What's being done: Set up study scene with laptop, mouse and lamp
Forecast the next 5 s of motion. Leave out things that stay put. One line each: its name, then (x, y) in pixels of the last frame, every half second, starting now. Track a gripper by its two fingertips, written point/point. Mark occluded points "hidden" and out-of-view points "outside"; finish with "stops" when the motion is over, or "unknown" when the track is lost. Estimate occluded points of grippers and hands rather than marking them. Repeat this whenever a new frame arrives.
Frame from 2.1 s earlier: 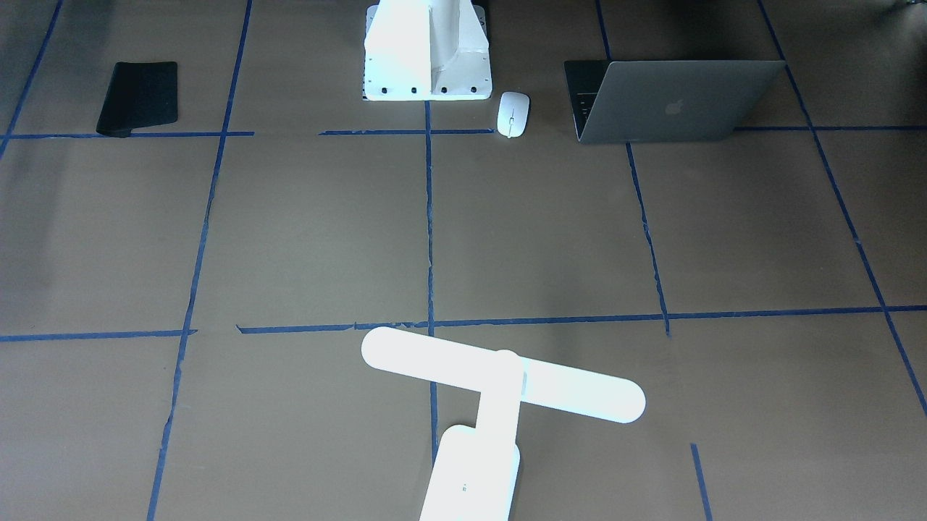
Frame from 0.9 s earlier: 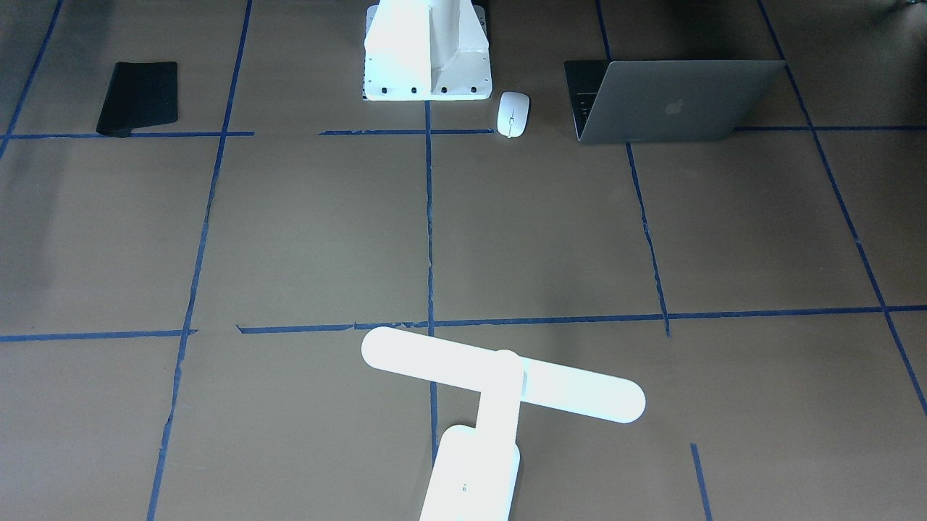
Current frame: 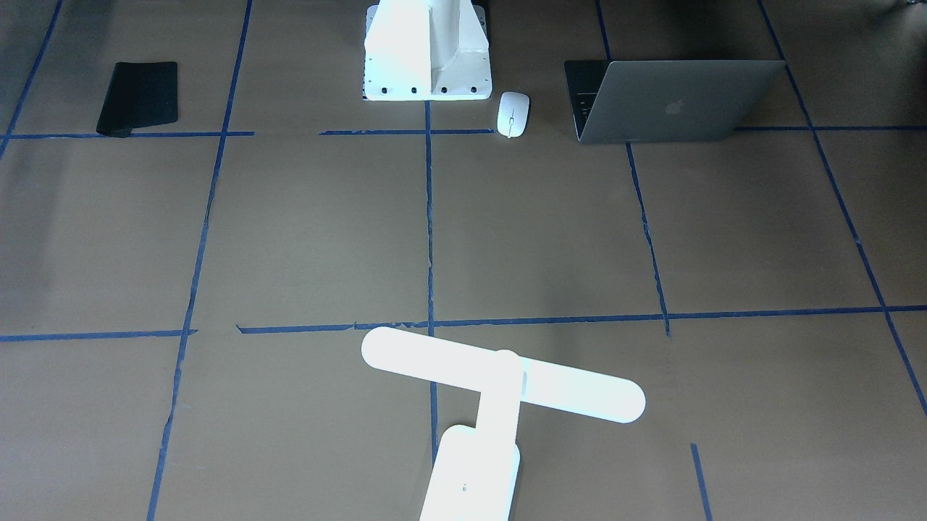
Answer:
robot's left gripper: outside outside/(888, 130) (878, 93)/(830, 90) (790, 57)/(752, 71) (725, 47)/(700, 77) (700, 34)/(693, 71) (684, 40)/(684, 78) (681, 45)/(683, 81) (682, 54)/(684, 81) (684, 67)/(685, 81) (698, 81)/(699, 83)

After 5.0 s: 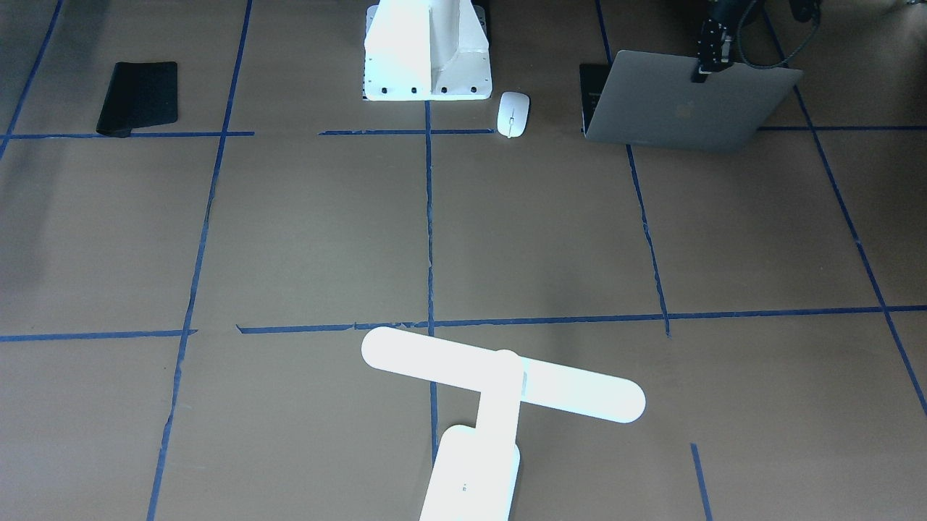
grey laptop: (684, 101) (689, 143) (695, 186) (633, 228) (567, 270) (520, 276) (476, 277) (437, 278) stops
robot's left gripper: (697, 81)/(697, 83) (722, 103)/(722, 105) (706, 157)/(707, 159) (651, 217)/(651, 220) (561, 253)/(561, 256) (465, 250)/(465, 253) (433, 258)/(433, 261) (437, 273)/(437, 276) (433, 278)/(433, 281) (437, 280)/(437, 286) (442, 282)/(441, 298)

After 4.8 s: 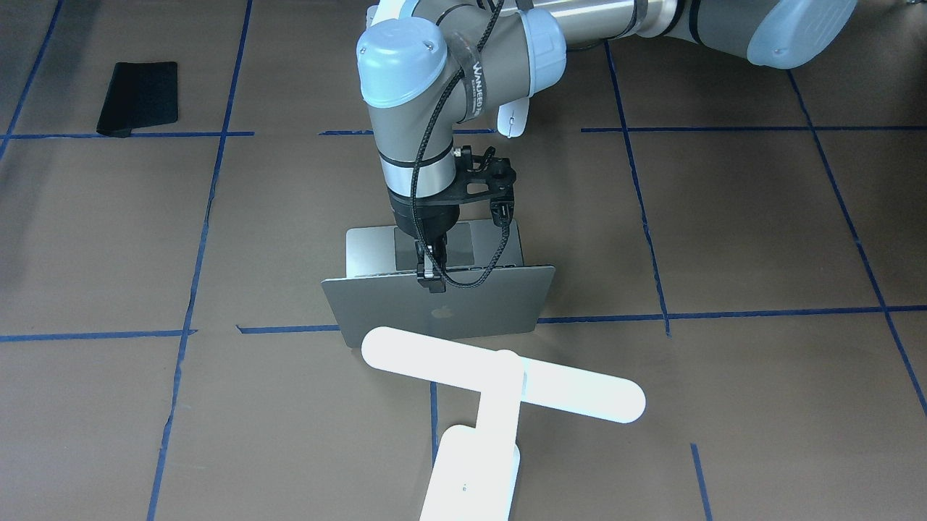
robot's left gripper: (439, 279)/(439, 293) (446, 281)/(445, 310) (444, 266)/(441, 296) (468, 221)/(463, 249) (500, 184)/(489, 210) (524, 158)/(505, 181) (557, 111)/(520, 127) (558, 97)/(514, 109) stops
robot's right gripper: outside outside outside outside (19, 174)/outside (81, 155)/(34, 162) (109, 135)/(64, 143) (126, 128)/(85, 132) (124, 123)/(86, 125) (123, 124)/(88, 126) (118, 127)/(110, 127)

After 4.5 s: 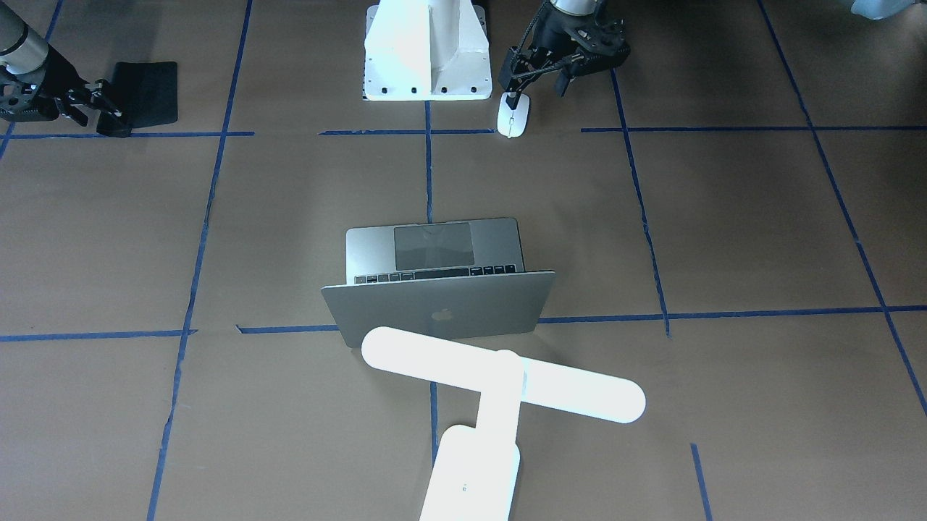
black mouse pad: (141, 97) (157, 100) (173, 103) (197, 124) (245, 195) (284, 255) (283, 266) (283, 277) (282, 287) stops
robot's left gripper: (556, 96)/(512, 108) (556, 96)/(512, 108) (560, 95)/(517, 108) (577, 96)/(533, 108) (570, 94)/(525, 102) (559, 95)/(514, 99) (557, 95)/(512, 98) (557, 99)/(512, 97) (551, 106)/(508, 99) (542, 118)/(501, 107) (537, 121)/(497, 109)
robot's right gripper: (123, 124)/(87, 125) (117, 127)/(108, 127) (143, 124)/(142, 124) (191, 152)/(190, 153) (227, 224)/(227, 224) (250, 288)/(249, 288) (249, 310)/(248, 310) (251, 316)/(245, 316) (254, 317)/(222, 315) (254, 314)/(209, 313) (253, 312)/(209, 312)

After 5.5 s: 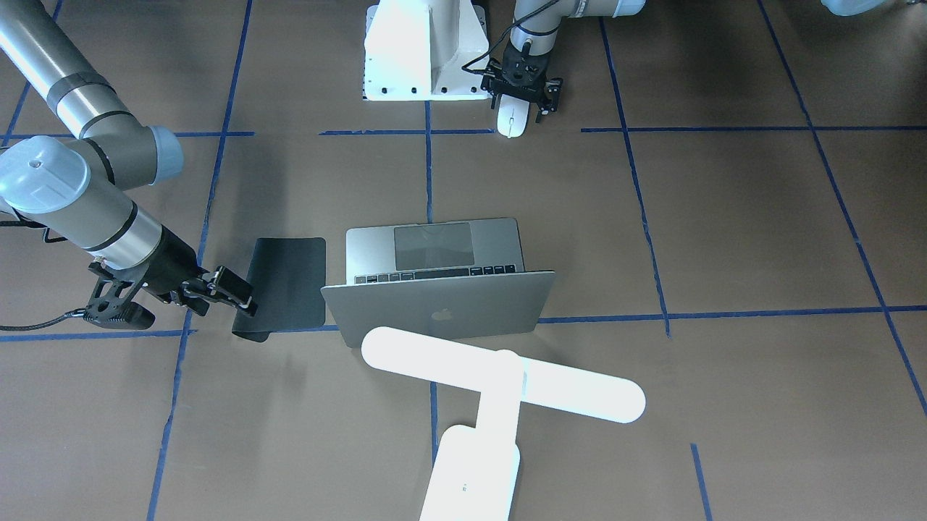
white mouse: (513, 114) (513, 114) (505, 113) (484, 116) (423, 140) (365, 185) (313, 226) (298, 249) (283, 271) stops
robot's left gripper: (536, 122)/(496, 110) (532, 123)/(498, 113) (519, 120)/(492, 111) (479, 126)/(451, 115) (433, 152)/(402, 143) (362, 202)/(328, 197) (310, 262)/(274, 258) (300, 283)/(265, 280) (300, 279)/(265, 277) (299, 276)/(264, 274) (306, 272)/(255, 269)
robot's right gripper: (252, 312)/(207, 311) (251, 312)/(206, 312) (249, 308)/(204, 308) (203, 308)/(160, 308) (154, 307)/(111, 308) (124, 307)/(81, 308) (108, 309)/(66, 310) (107, 310)/(65, 310) (108, 308)/(66, 309) (104, 307)/(62, 308) (94, 309)/(53, 309)

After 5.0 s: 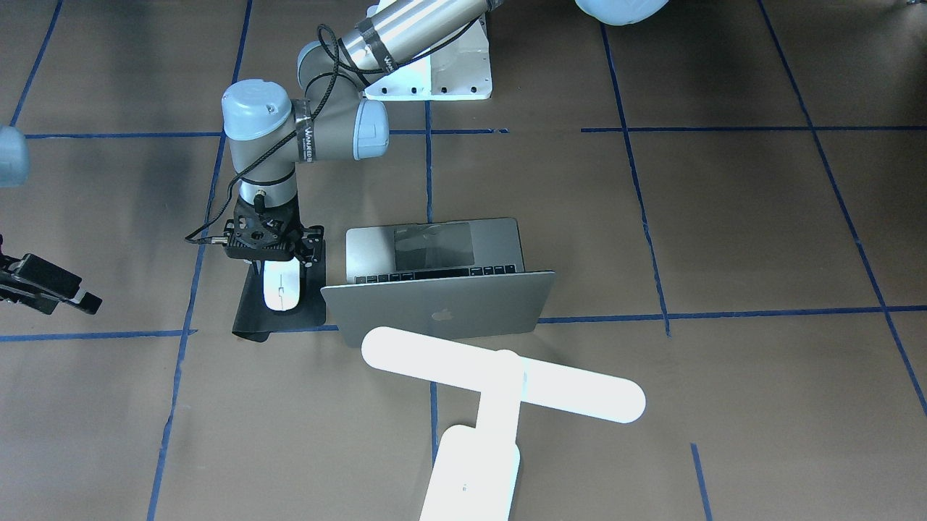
robot's left gripper: (306, 272)/(255, 269) (288, 266)/(232, 261) (280, 246)/(221, 239) (340, 220)/(281, 211) (448, 214)/(392, 199) (580, 227)/(526, 210) (752, 235)/(696, 217) (908, 207)/(845, 193) outside outside outside
robot's right gripper: (95, 309)/(53, 309) (81, 312)/(40, 312) (40, 314)/(1, 312) outside outside outside outside outside outside outside outside

